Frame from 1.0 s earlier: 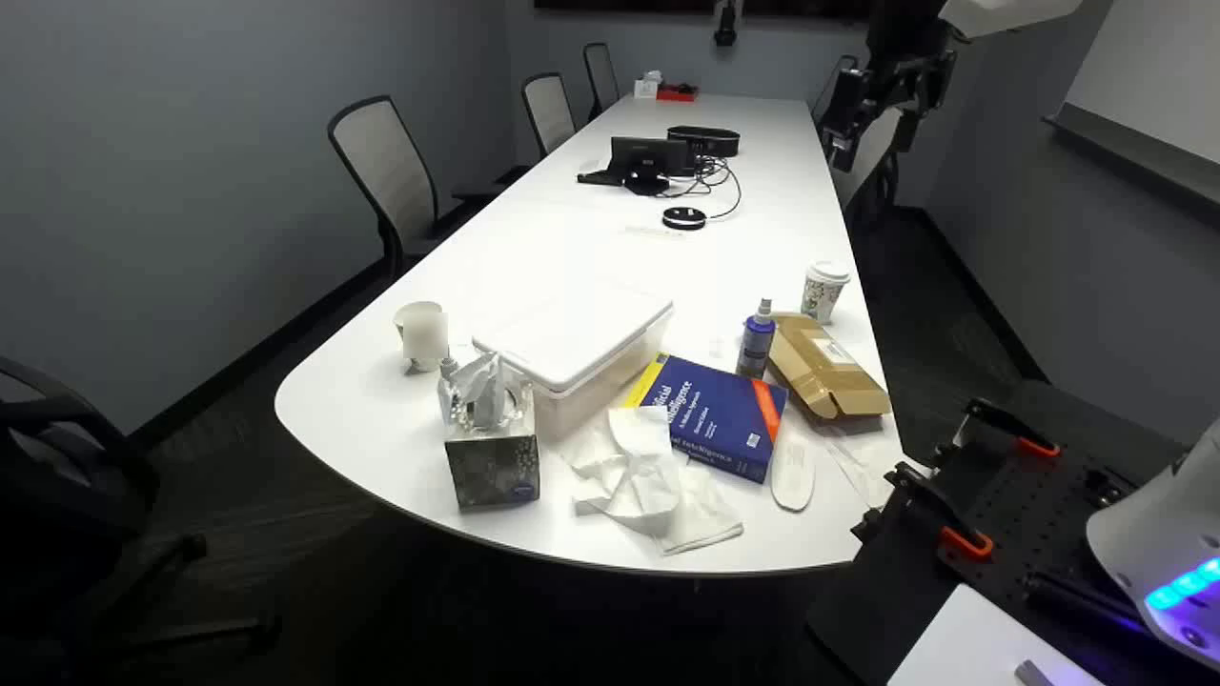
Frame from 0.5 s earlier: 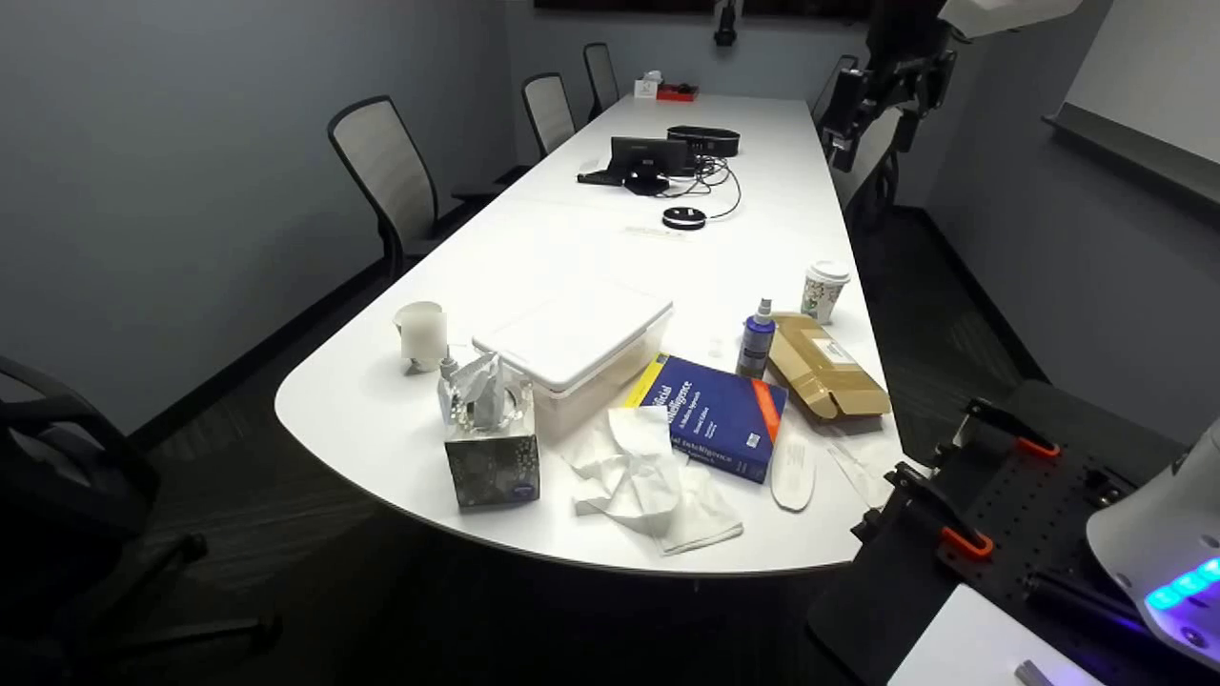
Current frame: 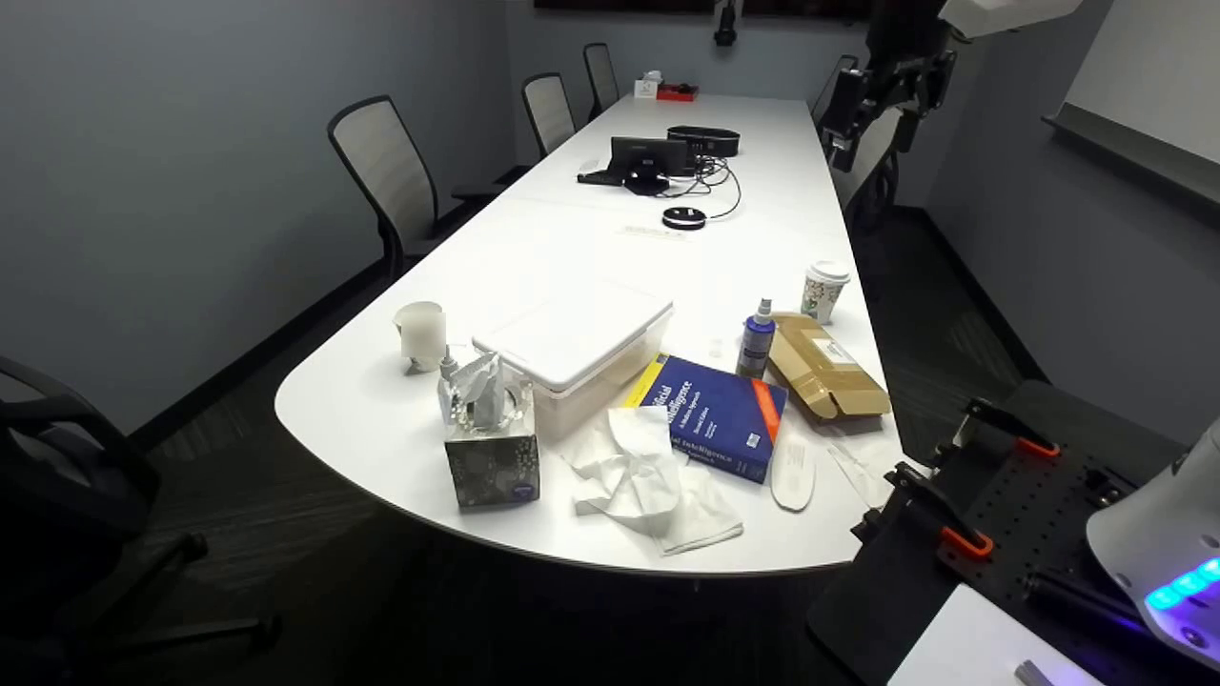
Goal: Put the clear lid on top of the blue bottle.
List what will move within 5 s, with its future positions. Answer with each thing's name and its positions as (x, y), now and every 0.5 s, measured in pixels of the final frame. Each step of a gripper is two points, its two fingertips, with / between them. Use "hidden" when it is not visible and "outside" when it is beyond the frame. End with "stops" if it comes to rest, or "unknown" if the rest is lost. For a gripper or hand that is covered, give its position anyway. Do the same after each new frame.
clear lid: (717, 347) (717, 347) (717, 347) (717, 347) (717, 347) (717, 347) (717, 347) (716, 345) (714, 342) (717, 305) (723, 251)
gripper: (894, 150)/(842, 167) (874, 133)/(822, 145) (800, 178)/(754, 185) (754, 261)/(713, 270) (741, 315)/(701, 323) (732, 326)/(693, 334) (730, 335)/(697, 342) (719, 343)/(708, 346) (718, 342)/(708, 344) (724, 299)/(713, 301) (727, 241)/(716, 242)

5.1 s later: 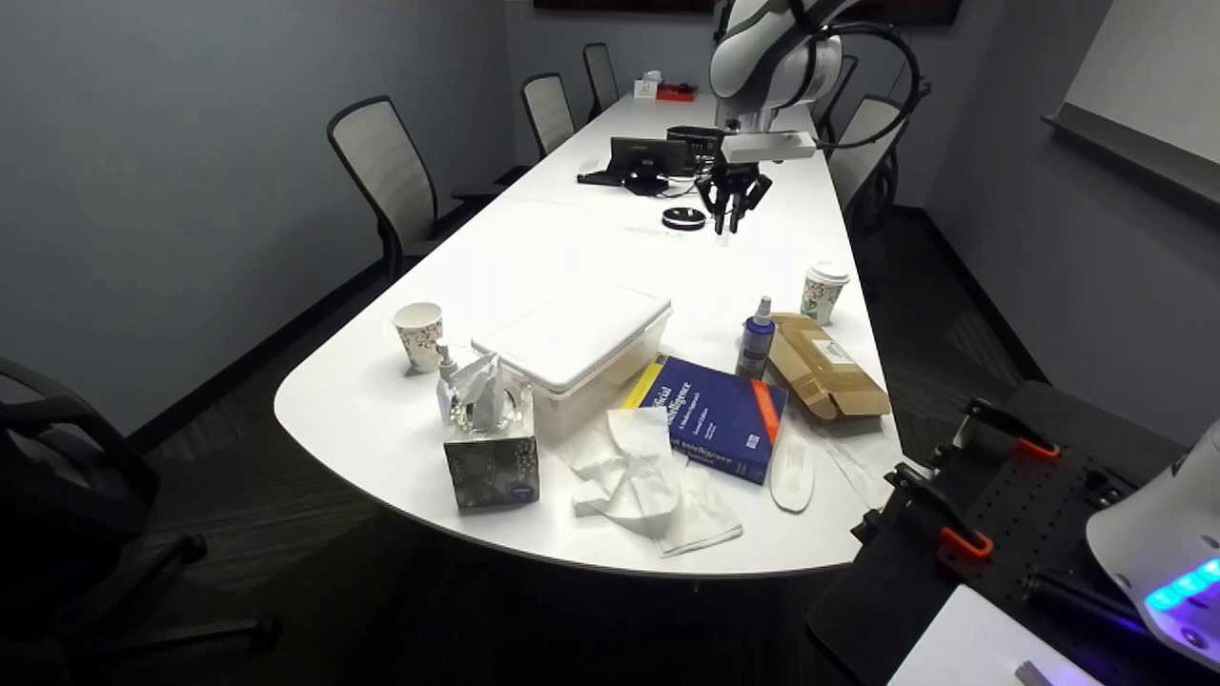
clear lid: (724, 236) (749, 251) (773, 265) (779, 265) (776, 268) (775, 276) (774, 283) stops
gripper: (731, 230)/(719, 231) (748, 233)/(734, 234) (783, 261)/(768, 261) (788, 260)/(774, 259) (785, 264)/(771, 263) (781, 279)/(767, 277) stops

